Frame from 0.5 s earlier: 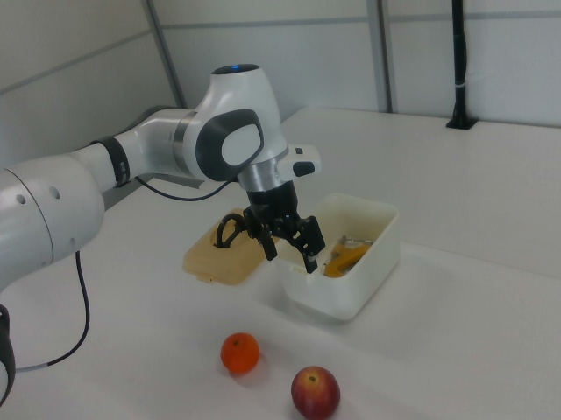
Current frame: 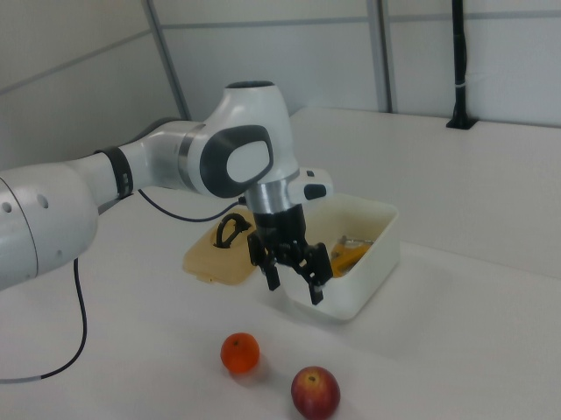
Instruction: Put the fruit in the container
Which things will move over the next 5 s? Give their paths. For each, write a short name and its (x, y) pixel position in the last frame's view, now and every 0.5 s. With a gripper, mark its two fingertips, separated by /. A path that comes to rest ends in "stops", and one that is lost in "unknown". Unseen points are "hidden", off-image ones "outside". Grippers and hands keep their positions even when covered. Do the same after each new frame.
red apple: (316, 393) (316, 393) (316, 393) (317, 382) (318, 343) (316, 266) (320, 247) (327, 261) (333, 275) stops
gripper: (317, 302)/(277, 289) (317, 354)/(275, 342) (326, 391)/(283, 381) (336, 402)/(296, 395) (340, 338)/(302, 330) (337, 248)/(306, 235) (335, 252)/(307, 238) (310, 273)/(278, 258) (247, 321)/(210, 312) (243, 356)/(205, 350) (259, 356)/(222, 353)

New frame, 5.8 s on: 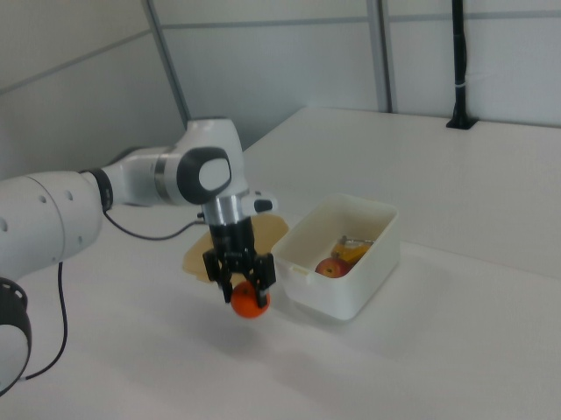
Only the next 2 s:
orange: (250, 299) (288, 277) (317, 260) stops
gripper: (262, 304)/(233, 300) (314, 241)/(289, 230) (325, 250)/(294, 236) (313, 261)/(277, 249) (314, 266)/(275, 256)

